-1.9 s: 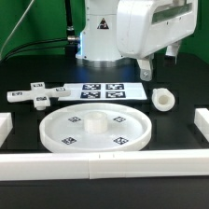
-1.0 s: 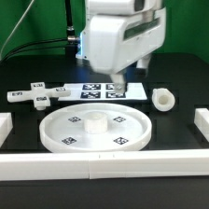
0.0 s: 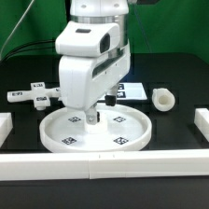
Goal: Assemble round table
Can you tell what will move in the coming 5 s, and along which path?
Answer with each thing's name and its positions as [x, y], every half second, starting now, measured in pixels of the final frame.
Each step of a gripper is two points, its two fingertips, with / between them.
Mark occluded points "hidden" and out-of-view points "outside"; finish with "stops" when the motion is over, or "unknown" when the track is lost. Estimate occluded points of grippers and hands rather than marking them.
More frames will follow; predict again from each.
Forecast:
white round tabletop: [96, 128] [96, 128] [96, 128] [95, 129] [109, 129] [130, 132] [146, 132] stops
gripper: [96, 120]/[110, 105] [88, 133]/[103, 116] [89, 132]/[99, 121] [89, 131]/[99, 121] [102, 131]/[110, 120] [125, 136]/[131, 124] [142, 135]/[147, 123] [140, 137]/[148, 120] [136, 106]/[151, 92] [144, 97]/[164, 86] [141, 95]/[168, 87]

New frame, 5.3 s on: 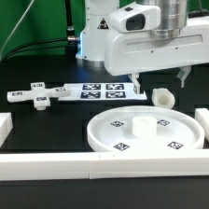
white cylindrical table leg: [163, 99] [163, 99] [163, 99] [163, 99] [163, 99] [163, 99] [165, 92] [166, 74] [165, 74] [161, 72] [157, 76]
gripper: [144, 93]/[176, 88] [144, 94]/[177, 91] [144, 92]/[176, 90] [143, 90]/[176, 89] [148, 99]/[179, 99] [151, 101]/[177, 101] [155, 99]/[174, 97] [155, 76]/[175, 72] [153, 76]/[174, 71] [152, 77]/[174, 73] [147, 82]/[169, 79]

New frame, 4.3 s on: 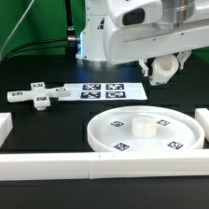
white cylindrical table leg: [163, 70] [159, 74] [154, 78] [149, 82] [143, 84] [152, 88] [153, 91] [148, 95] [147, 98] [149, 99] [150, 99]
gripper: [152, 74]/[174, 69] [149, 80]/[172, 76] [143, 82]/[165, 80] [138, 76]/[160, 76] [131, 80]/[154, 78] [140, 85]/[163, 82] [142, 86]/[166, 84] [136, 91]/[160, 89] [135, 95]/[158, 93] [129, 96]/[165, 94] [128, 83]/[166, 80]

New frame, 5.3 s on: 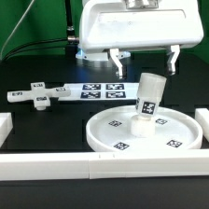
gripper: [127, 78]/[165, 75] [134, 78]/[171, 73] [141, 74]/[177, 65] [136, 79]/[167, 72] [136, 83]/[166, 76] [140, 87]/[168, 79] [141, 87]/[159, 81] [141, 87]/[158, 82] [137, 86]/[160, 82] [136, 86]/[162, 83] [137, 84]/[160, 83]

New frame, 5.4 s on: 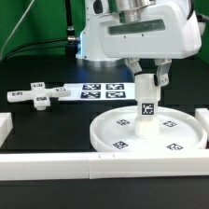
white round tabletop: [148, 133] [148, 133] [148, 133] [148, 133] [148, 133] [148, 133] [148, 133] [148, 133] [144, 131] [144, 128] [145, 128]
white cylindrical table leg: [147, 99] [150, 100] [152, 100] [152, 100] [152, 100] [152, 100] [152, 100] [152, 99] [147, 98] [146, 96] [146, 97]
gripper: [141, 83]/[159, 84] [143, 82]/[165, 84] [137, 84]/[174, 82] [137, 86]/[176, 80] [138, 87]/[173, 79] [152, 90]/[170, 81] [154, 92]/[160, 83] [155, 91]/[158, 84] [151, 90]/[155, 83] [142, 91]/[156, 83] [138, 89]/[159, 84]

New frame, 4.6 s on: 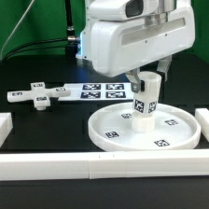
gripper: [142, 91]/[157, 83] [136, 89]/[159, 84] [132, 87]/[156, 86] [134, 86]/[156, 87] [139, 86]/[152, 89] [142, 84]/[157, 91] [136, 87]/[163, 90] [132, 89]/[170, 86] [133, 90]/[172, 84] [141, 91]/[171, 81] [147, 94]/[162, 83]

